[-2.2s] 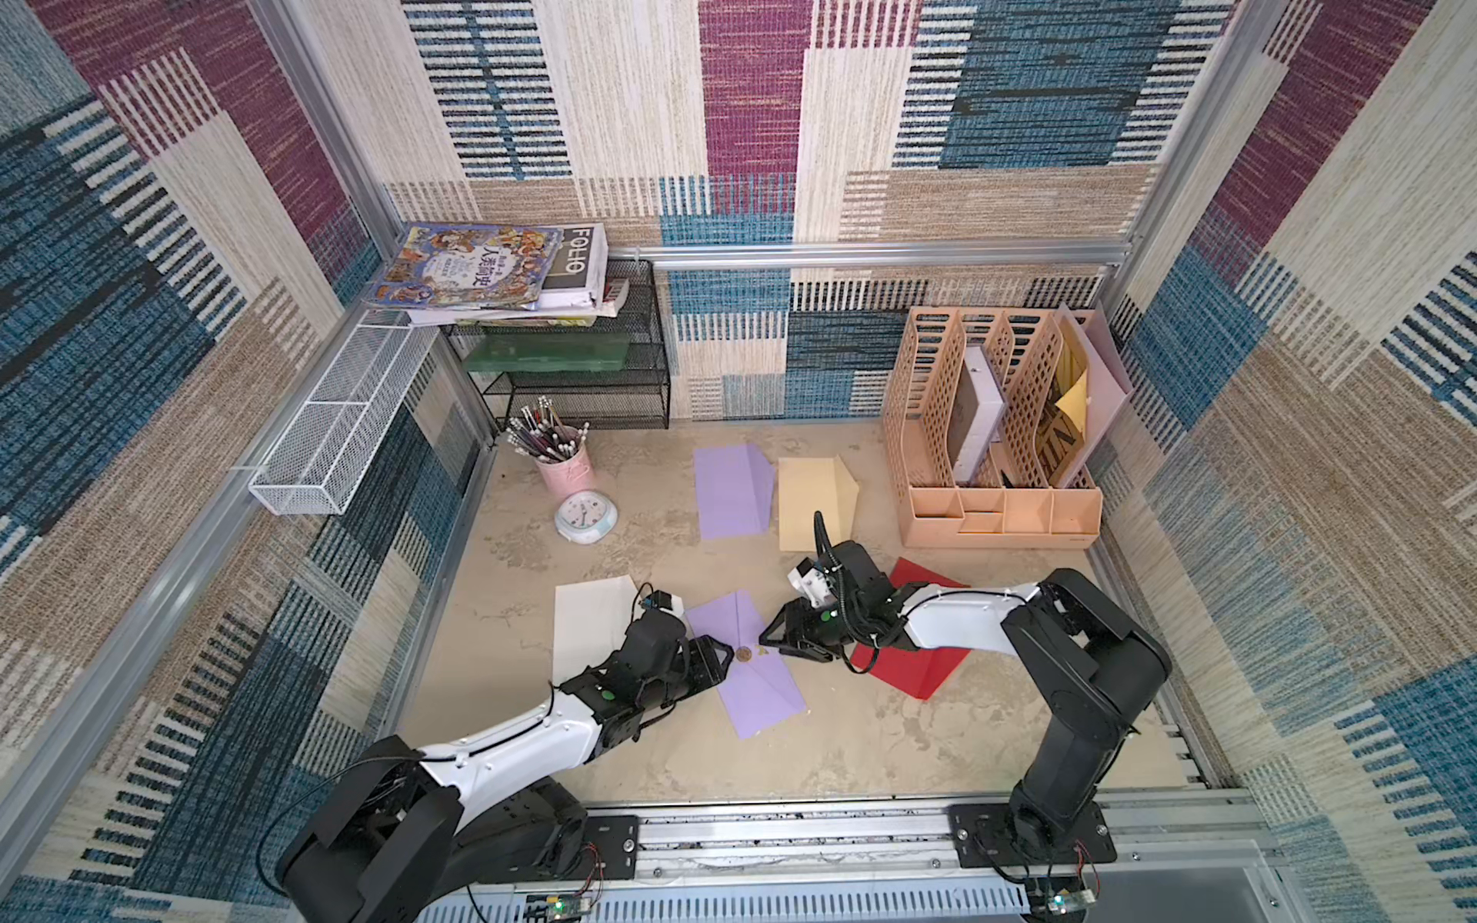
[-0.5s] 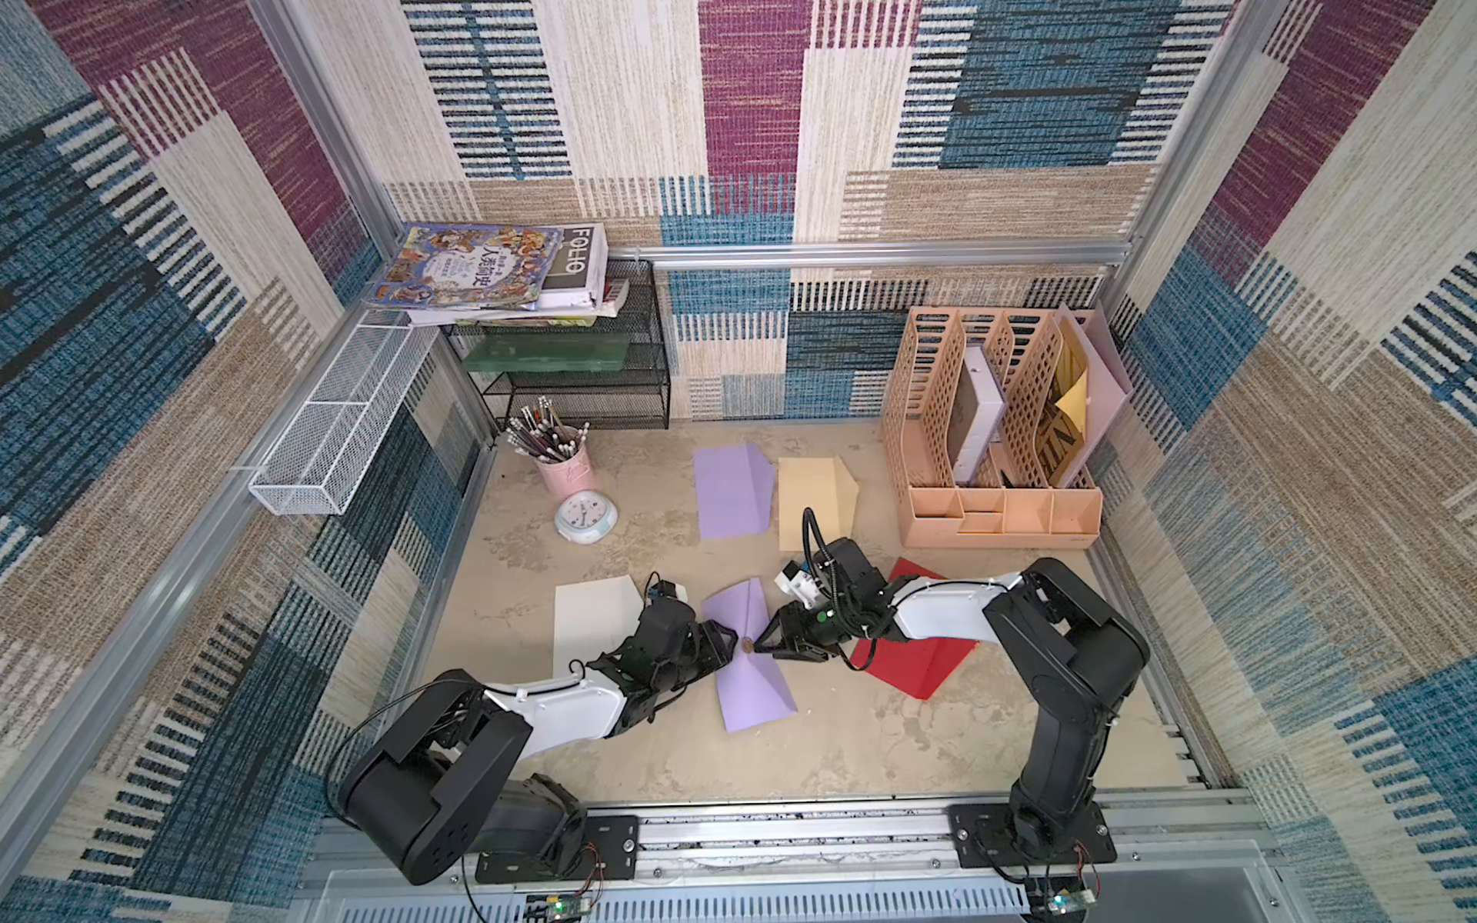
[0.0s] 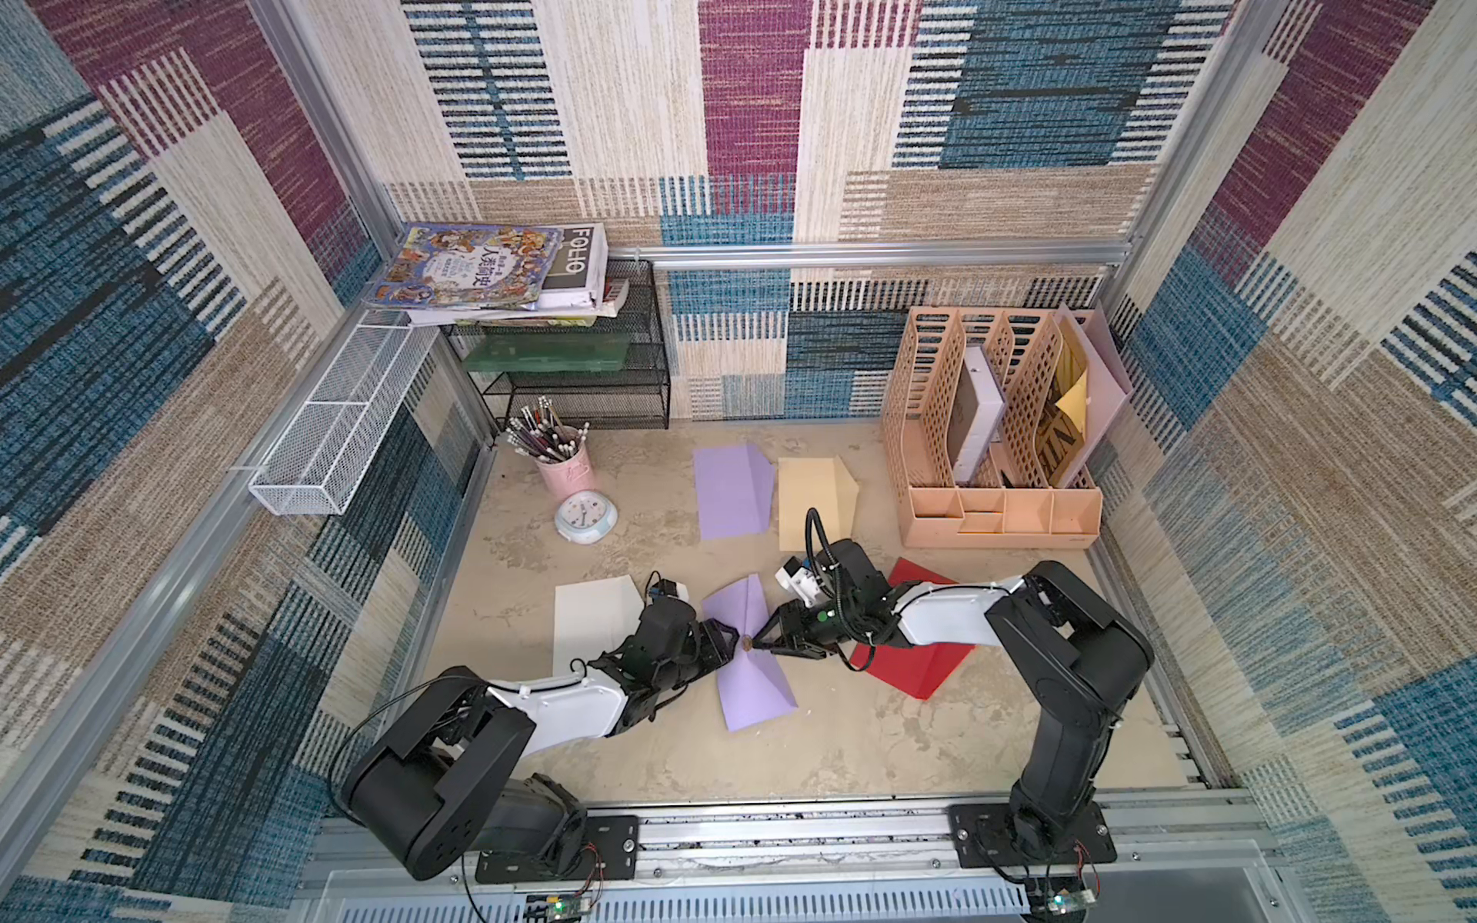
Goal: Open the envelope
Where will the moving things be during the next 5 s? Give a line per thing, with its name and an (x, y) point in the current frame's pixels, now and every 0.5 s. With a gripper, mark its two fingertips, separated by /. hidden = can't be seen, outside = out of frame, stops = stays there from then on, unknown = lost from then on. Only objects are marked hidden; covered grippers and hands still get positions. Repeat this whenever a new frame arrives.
purple envelope with gold seal: (748, 651) (778, 648) (778, 648) (777, 650) (775, 651) (769, 652) stops
robot's left gripper: (716, 649)/(738, 637) (706, 655)/(730, 643) (700, 656)/(725, 645) (699, 654)/(725, 643) (699, 651)/(725, 639) (699, 631)/(726, 621) (708, 614)/(734, 603) (728, 612)/(751, 600) (745, 605)/(762, 593) stops
robot's right gripper: (752, 643)/(768, 648) (755, 634)/(776, 634) (752, 624)/(774, 623) (753, 647)/(775, 646) (747, 641)/(769, 640) (744, 647)/(764, 646) (743, 647)/(763, 647) (742, 652)/(762, 651) (732, 652)/(750, 649) (746, 638)/(767, 634) (772, 625)/(796, 621)

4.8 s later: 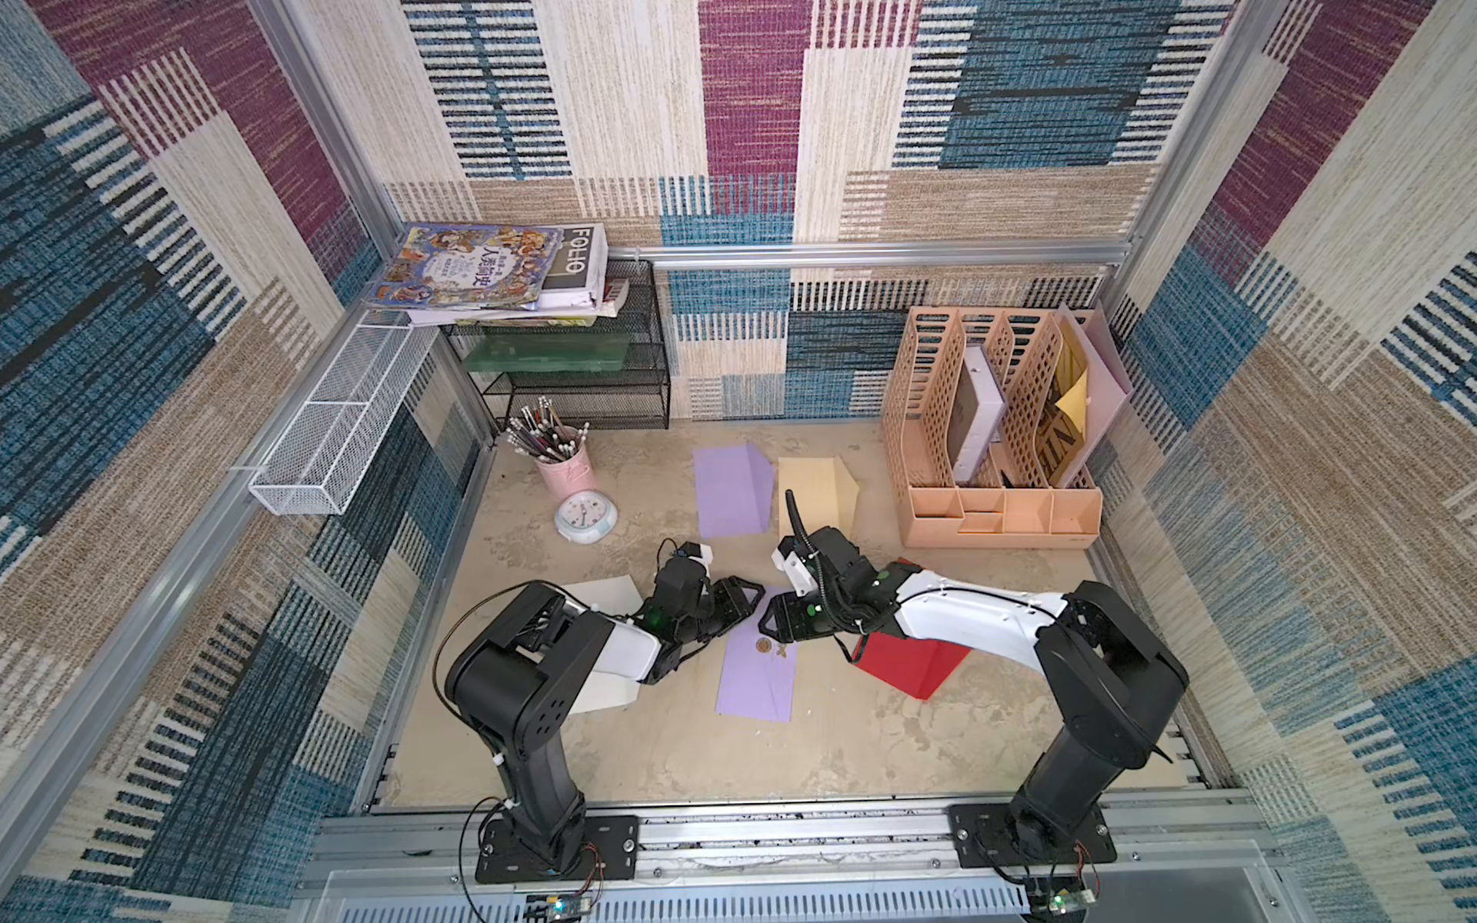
robot's right gripper: (760, 627)/(783, 624) (784, 623)/(808, 619) (795, 622)/(820, 619) (801, 674)/(823, 678) (800, 713)/(821, 727) (781, 713)/(802, 729) (780, 701)/(799, 717) (783, 707)/(809, 715) (773, 722)/(797, 729) stops

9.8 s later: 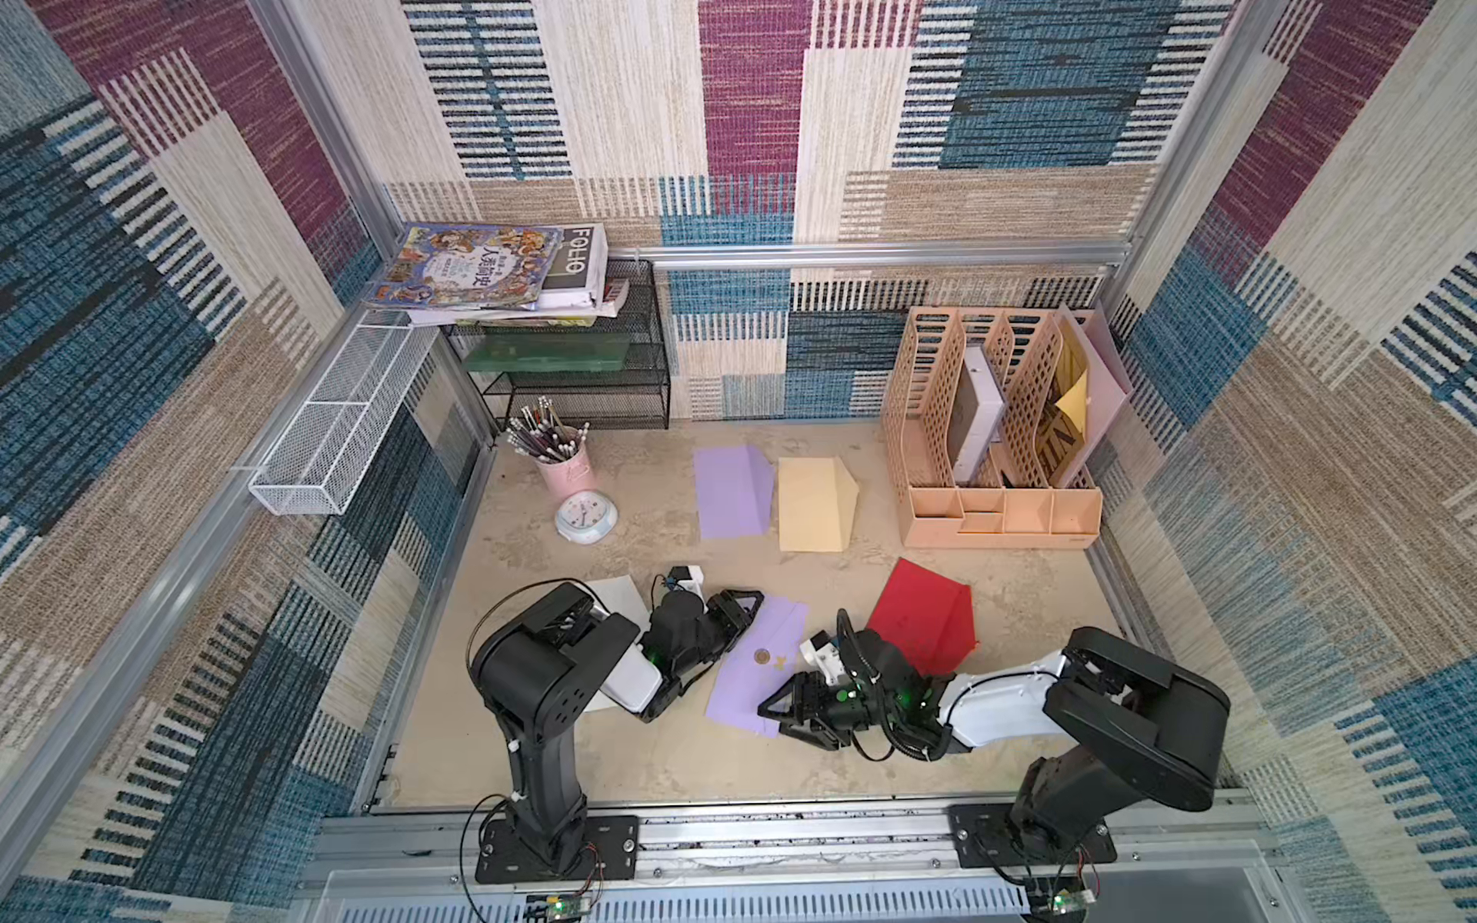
purple envelope with gold seal: (759, 665) (752, 666) (747, 668) (745, 671) (747, 673) (748, 673) (746, 675) (742, 678) stops
robot's left gripper: (748, 621)/(760, 605) (751, 621)/(763, 605) (752, 621)/(763, 605) (752, 615)/(770, 601) (710, 643)/(734, 632) (683, 696)/(708, 680) (670, 724)/(694, 705) (677, 722)/(698, 702) (662, 734)/(684, 712) (670, 723)/(690, 700) (664, 716)/(683, 693)
robot's right gripper: (762, 712)/(783, 729) (757, 688)/(777, 706) (748, 670)/(767, 687) (756, 644)/(778, 657) (791, 613)/(816, 625) (789, 615)/(812, 624) (786, 620)/(809, 628) (782, 622)/(803, 629) (775, 625)/(796, 632) stops

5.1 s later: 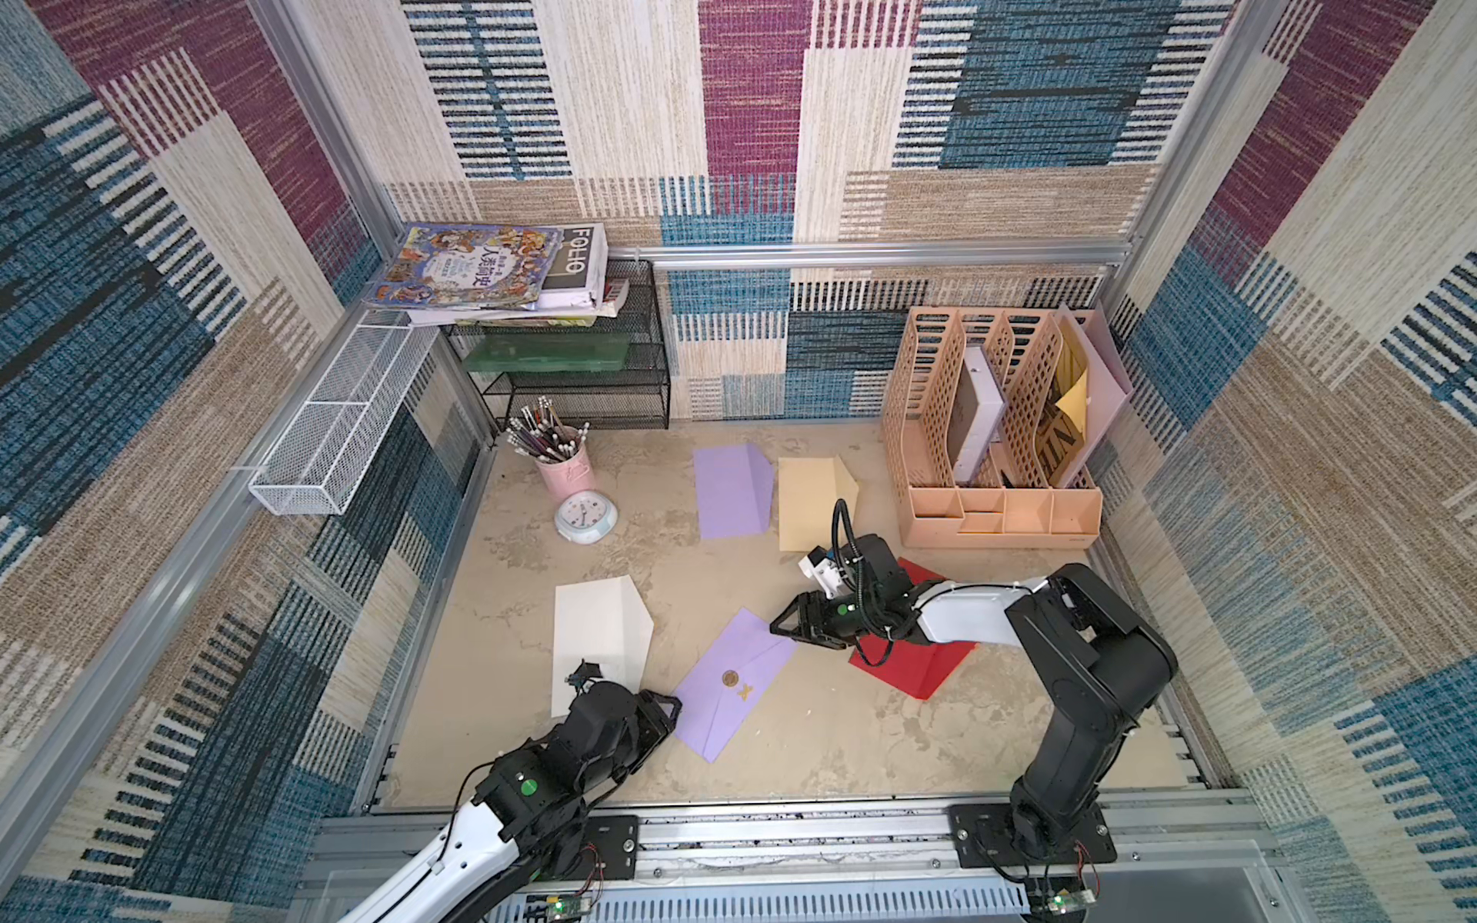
purple envelope with gold seal: (732, 685) (732, 685) (727, 683) (725, 686) (725, 690) (723, 692) (720, 688) (722, 676) (708, 670) (711, 664) (719, 643)
robot's left gripper: (657, 727)/(678, 704) (658, 729)/(681, 706) (664, 722)/(685, 699) (664, 721)/(686, 697) (664, 719)/(686, 696) (660, 715)/(683, 691) (664, 702)/(689, 680) (672, 684)/(696, 663) (672, 668)/(693, 649) (683, 656)/(684, 655) (682, 628)/(684, 627)
robot's right gripper: (774, 630)/(795, 637) (778, 628)/(801, 634) (763, 643)/(784, 647) (759, 652)/(779, 658) (759, 663)/(777, 673) (760, 675)/(777, 685) (761, 688)/(779, 697) (761, 687)/(779, 697) (760, 687)/(778, 696) (760, 687)/(778, 696) (772, 655)/(790, 659)

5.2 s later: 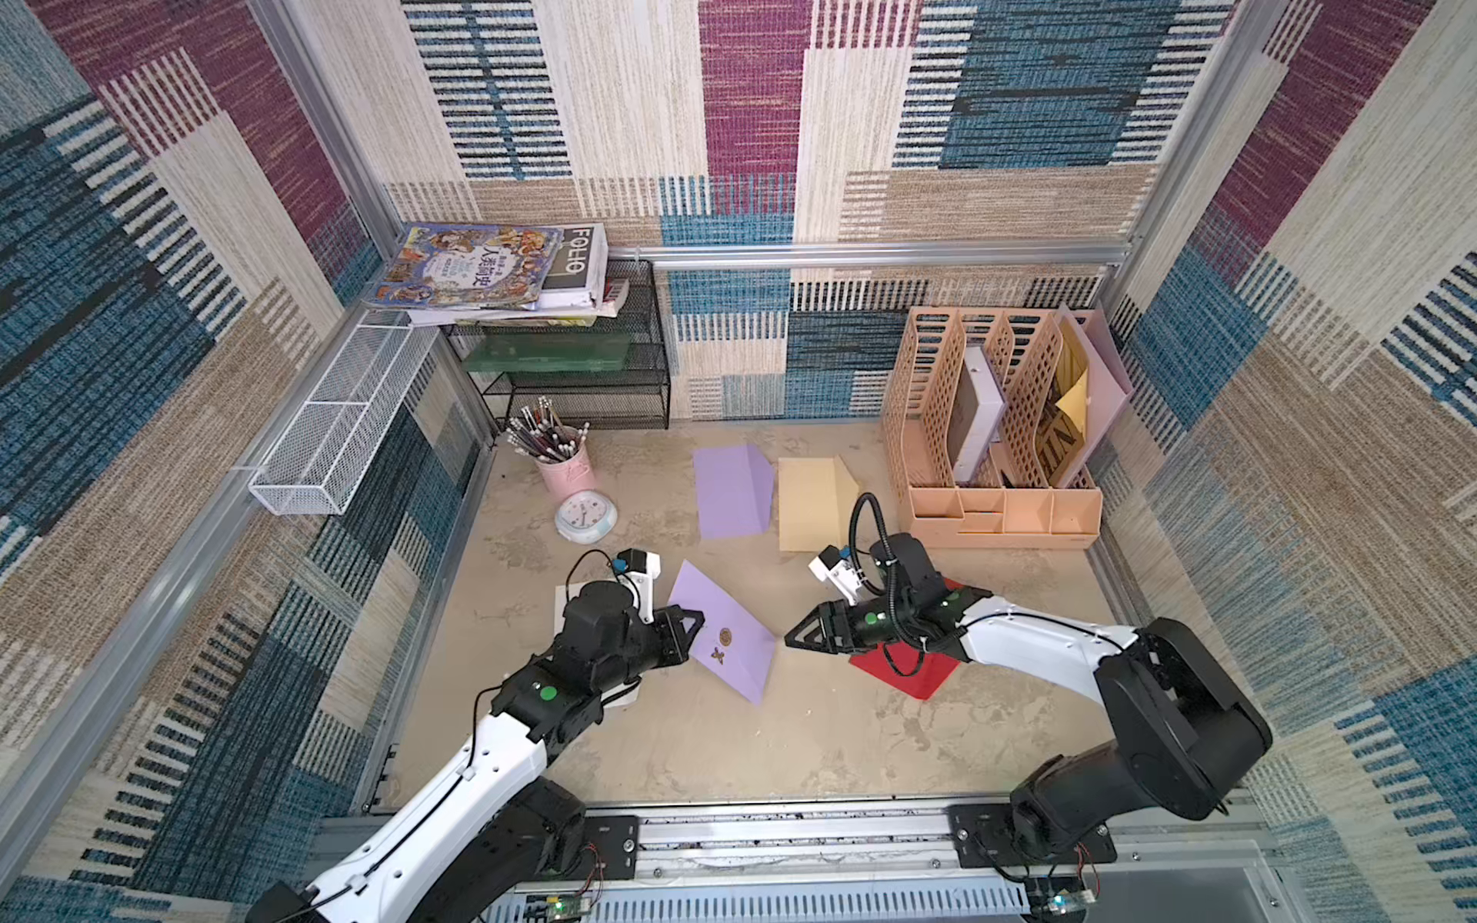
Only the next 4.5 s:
purple envelope with gold seal: (722, 632) (716, 574) (710, 515) (713, 491) (710, 490) (718, 488) (725, 492) (731, 514) (751, 558) (794, 591)
robot's left gripper: (702, 617)/(704, 616) (686, 598)/(687, 597) (681, 508)/(682, 507) (675, 499)/(676, 499) (681, 496)/(681, 496) (687, 504)/(688, 504) (687, 513)/(695, 507) (654, 521)/(698, 513) (690, 535)/(726, 541) (735, 548)/(753, 567)
robot's right gripper: (786, 640)/(803, 641) (798, 632)/(810, 637) (744, 564)/(746, 578) (727, 528)/(719, 544) (718, 536)/(710, 548) (723, 487)/(719, 493) (731, 471)/(731, 472) (732, 497)/(732, 497) (760, 546)/(760, 545) (786, 578)/(786, 578)

